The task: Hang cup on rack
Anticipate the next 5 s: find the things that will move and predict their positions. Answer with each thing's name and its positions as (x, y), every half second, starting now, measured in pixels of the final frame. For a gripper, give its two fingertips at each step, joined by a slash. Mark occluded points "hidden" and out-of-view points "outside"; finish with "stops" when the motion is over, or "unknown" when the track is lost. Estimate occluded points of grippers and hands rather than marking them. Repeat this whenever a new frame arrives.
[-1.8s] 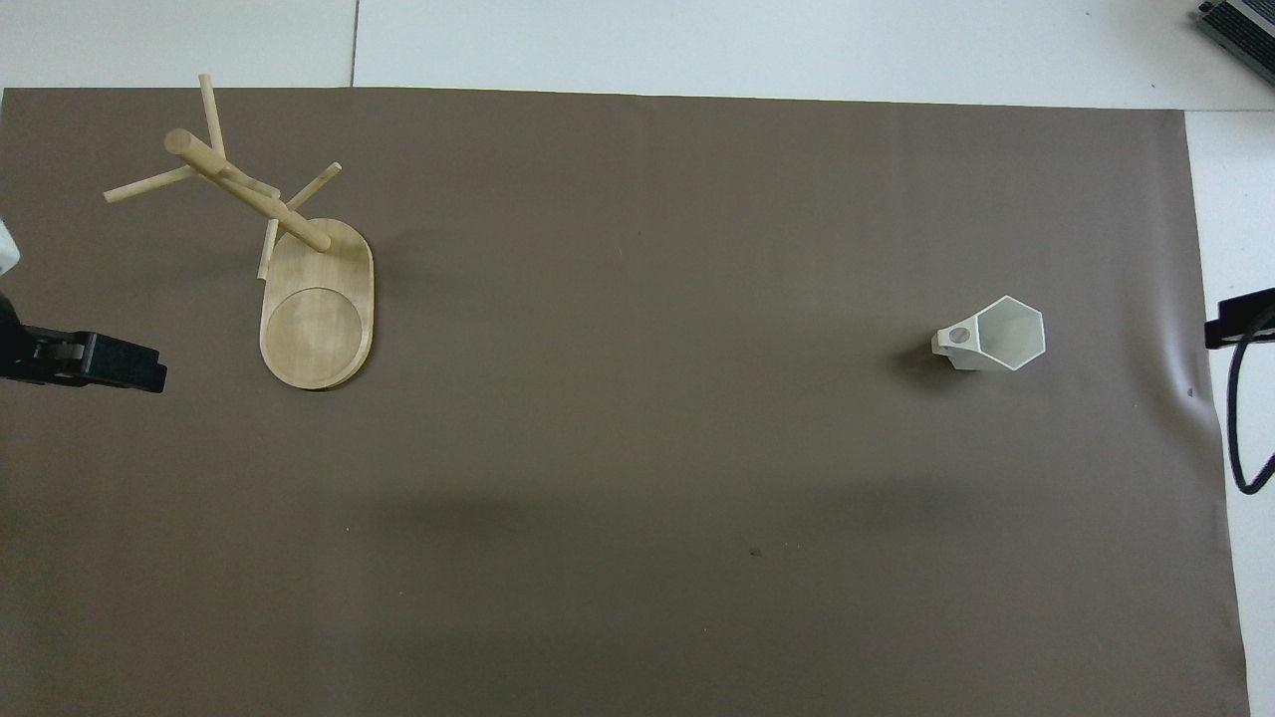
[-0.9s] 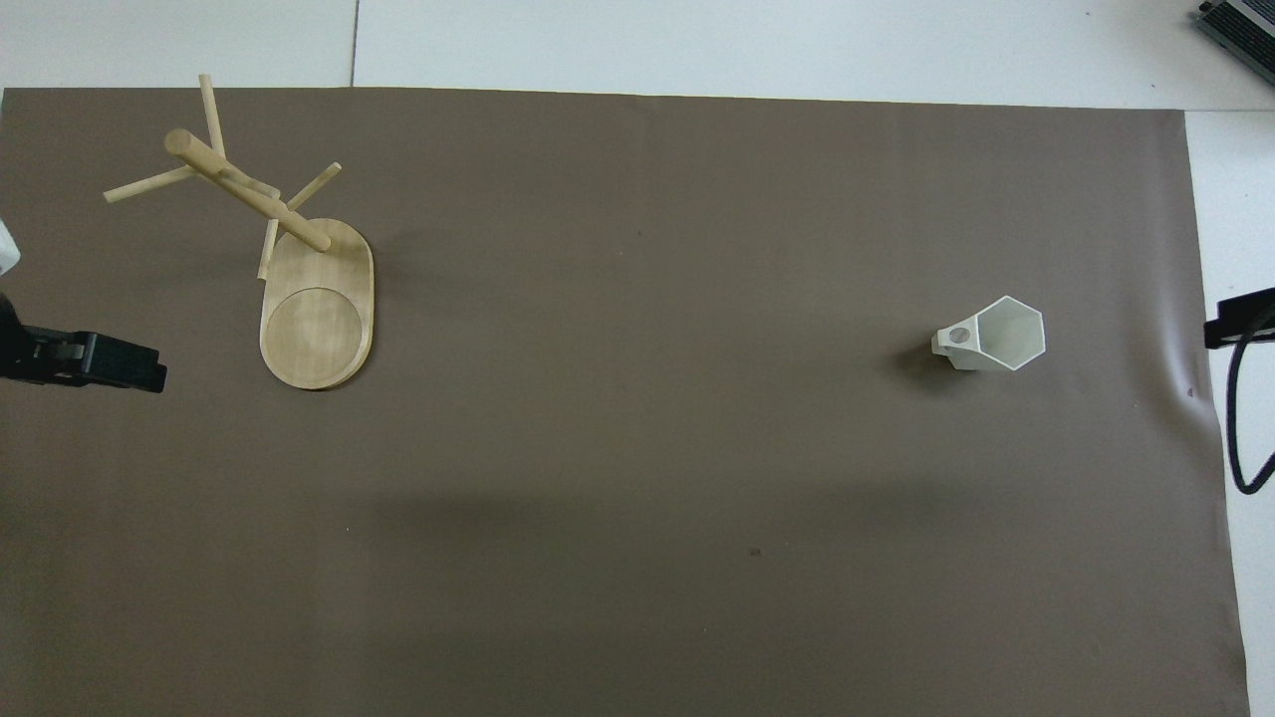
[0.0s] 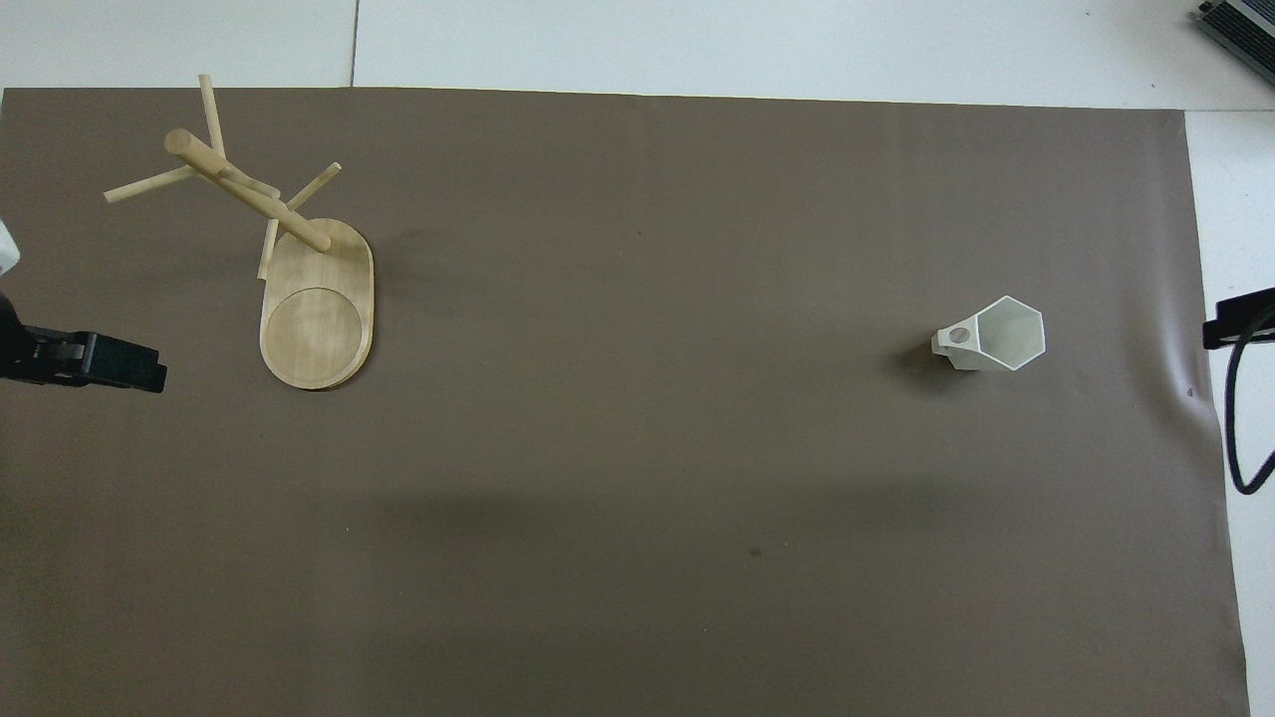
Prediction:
robot's right gripper: outside/(1214, 337) outside/(1214, 337) outside/(1214, 337) outside/(1185, 323) (1204, 317)/(1110, 311) (1137, 305)/(1055, 300) (1091, 320)/(1015, 314) (1071, 331)/(997, 324) (1069, 333)/(996, 326) (1067, 341)/(995, 327) (1056, 342)/(998, 331)

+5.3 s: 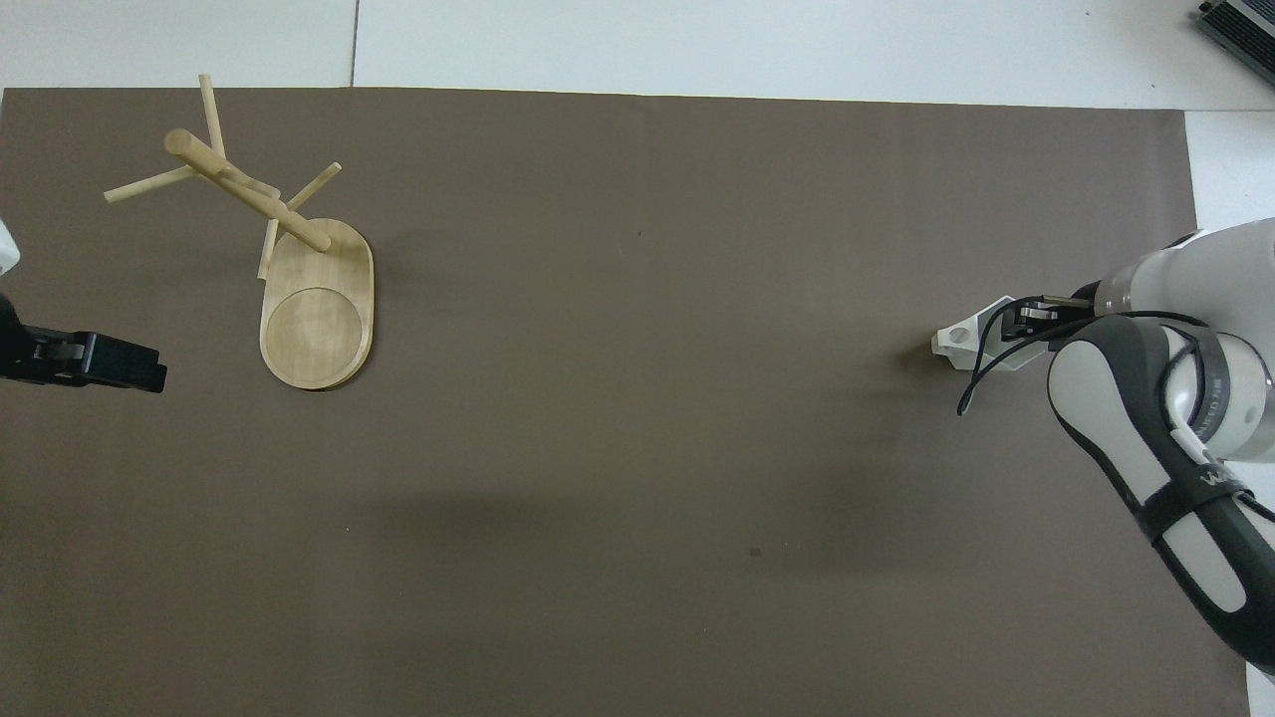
white hexagonal cup: (992, 335) (992, 335) (992, 335) (990, 331) (976, 330) (911, 315) (822, 306) (725, 301) (604, 322) (489, 345) (455, 356)
robot's left gripper: (147, 376)/(34, 369) (147, 376)/(34, 369) (147, 376)/(34, 369) (147, 376)/(34, 369) (170, 395)/(62, 412) (229, 444)/(126, 489) (280, 418)/(222, 516) (299, 340)/(298, 454) (317, 289)/(339, 392) (431, 300)/(444, 392) (420, 304)/(428, 399)
robot's right gripper: (1047, 341)/(1003, 333) (1035, 340)/(1012, 336) (1029, 341)/(1018, 338) (1025, 339)/(1022, 338) (1012, 338)/(1009, 338) (951, 322)/(948, 321) (861, 312)/(858, 312) (760, 308)/(757, 307) (651, 330)/(648, 329) (542, 355)/(539, 354) (510, 364)/(506, 363)

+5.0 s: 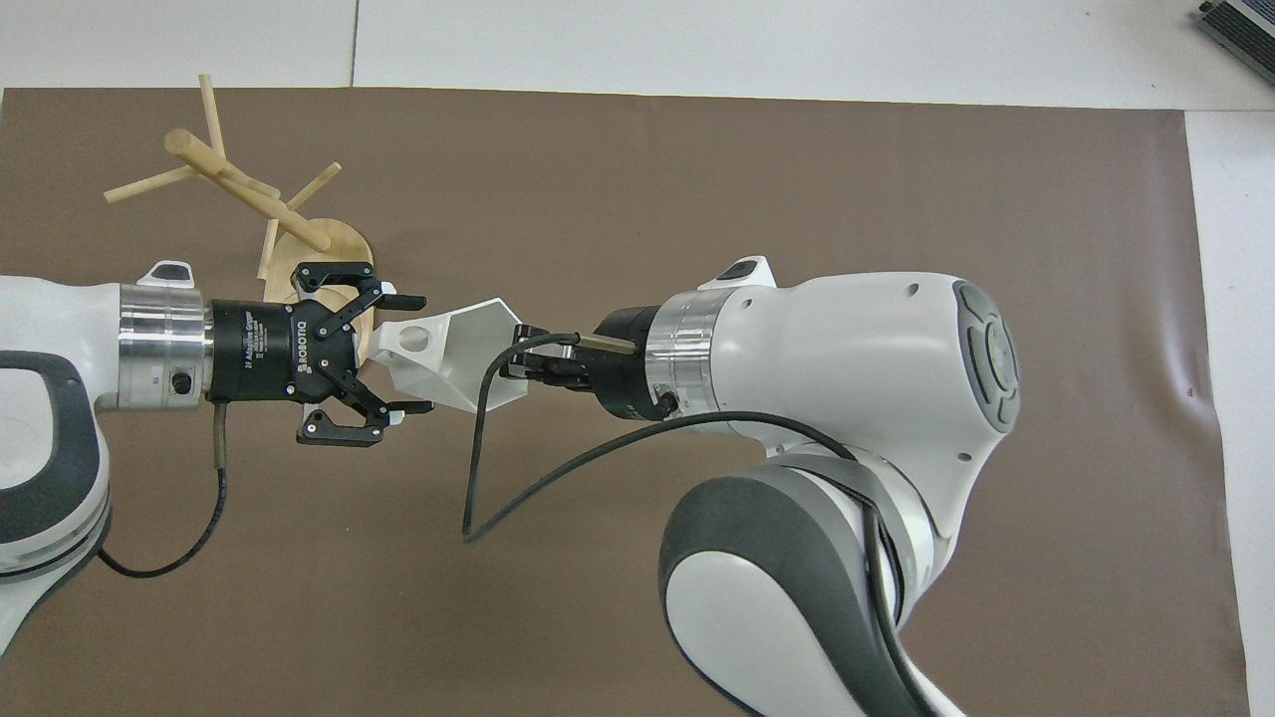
white hexagonal cup: (454, 356) (454, 356) (454, 356) (455, 356) (456, 356) (460, 355) (460, 344) (455, 354) (421, 346) (387, 313) (362, 267)
robot's left gripper: (419, 304)/(427, 399) (400, 303)/(403, 403) (417, 305)/(418, 407) (428, 320)/(427, 395) (427, 320)/(426, 395) (432, 322)/(431, 397) (429, 318)/(431, 392) (419, 325)/(421, 396) (390, 332)/(392, 401) (342, 308)/(364, 364) (312, 281)/(349, 324)
robot's right gripper: (510, 364)/(506, 363) (510, 365)/(506, 364) (510, 365)/(506, 364) (512, 362)/(508, 360) (512, 362)/(507, 361) (538, 369)/(484, 354) (560, 372)/(476, 349) (565, 369)/(481, 344) (665, 302)/(591, 269) (816, 259)/(746, 229) (976, 242)/(898, 229)

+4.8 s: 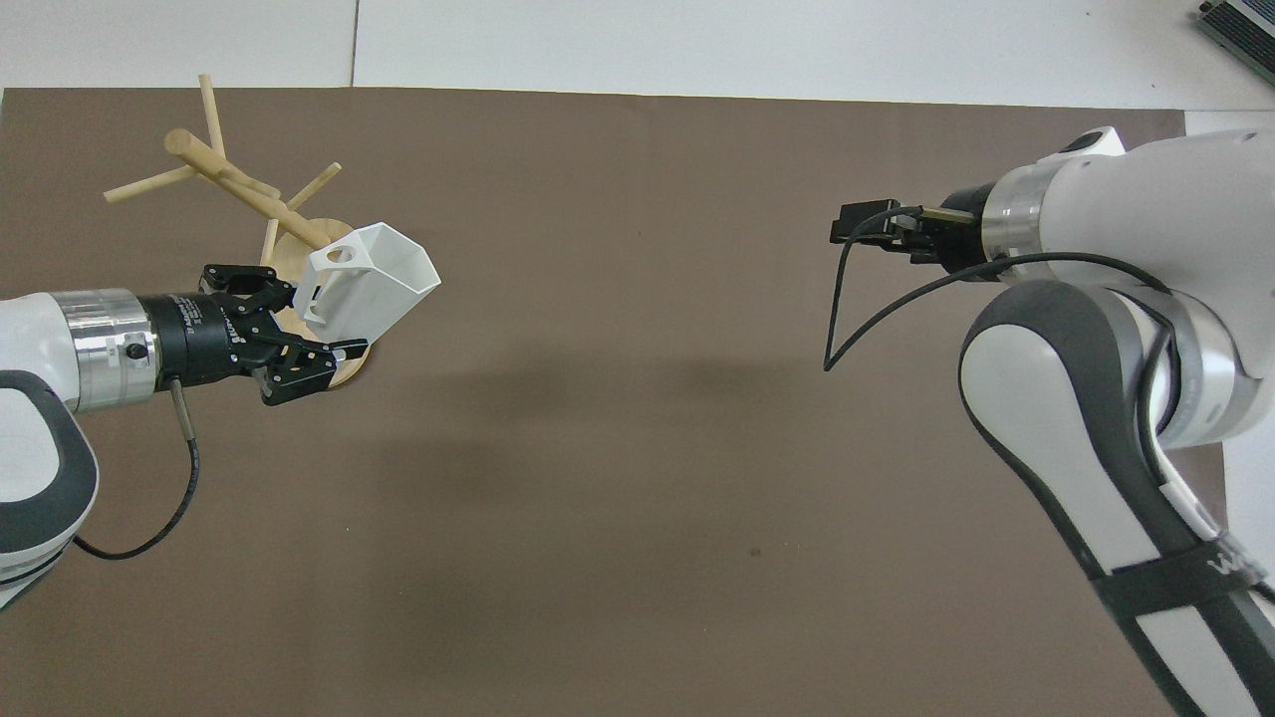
white hexagonal cup: (369, 285) (353, 239) (344, 229) (318, 211) (308, 205) (299, 200) (291, 198) stops
robot's left gripper: (324, 294)/(356, 341) (308, 257)/(352, 295) (301, 249)/(347, 284) (278, 235)/(328, 266) (276, 233)/(327, 261) (264, 229)/(317, 251) (261, 229)/(313, 248) (253, 229)/(306, 245) (246, 229)/(307, 245) (240, 231)/(312, 250) (202, 242)/(271, 275)
robot's right gripper: (916, 250)/(842, 231) (1025, 248)/(946, 240) (1097, 289)/(1012, 290) (1134, 317)/(1043, 318) (1172, 339)/(1076, 337) (1209, 340)/(1107, 338) (1210, 338)/(1106, 333) (1206, 323)/(1104, 319) (1208, 320)/(1105, 314) stops

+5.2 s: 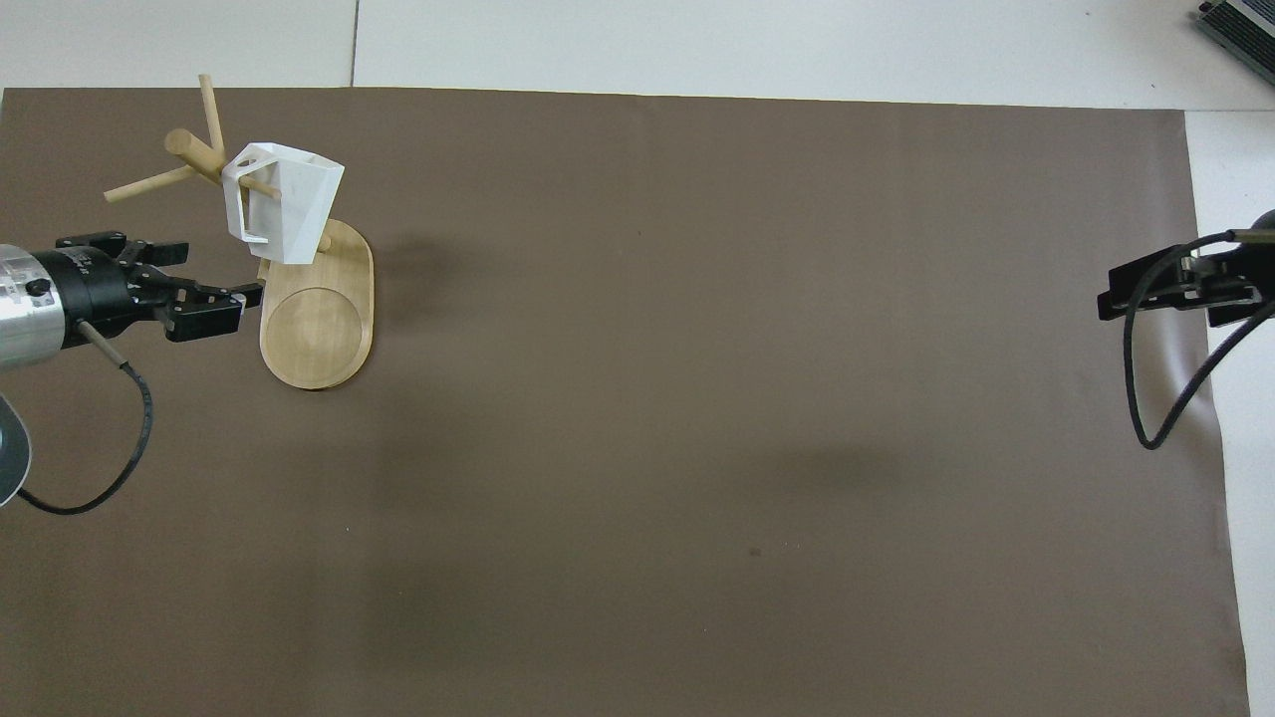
robot's left gripper: (178, 248)/(248, 288) (162, 248)/(215, 326) (150, 244)/(149, 346) (119, 221)/(77, 317) (114, 232)/(31, 299) (107, 307)/outside (129, 360)/(12, 369) (123, 369)/(6, 375) (123, 374)/(6, 377) (126, 364)/(10, 367) (132, 354)/(16, 356)
robot's right gripper: (1210, 315)/(1107, 308) (1224, 298)/(1120, 290) (1223, 284)/(1120, 276) stops

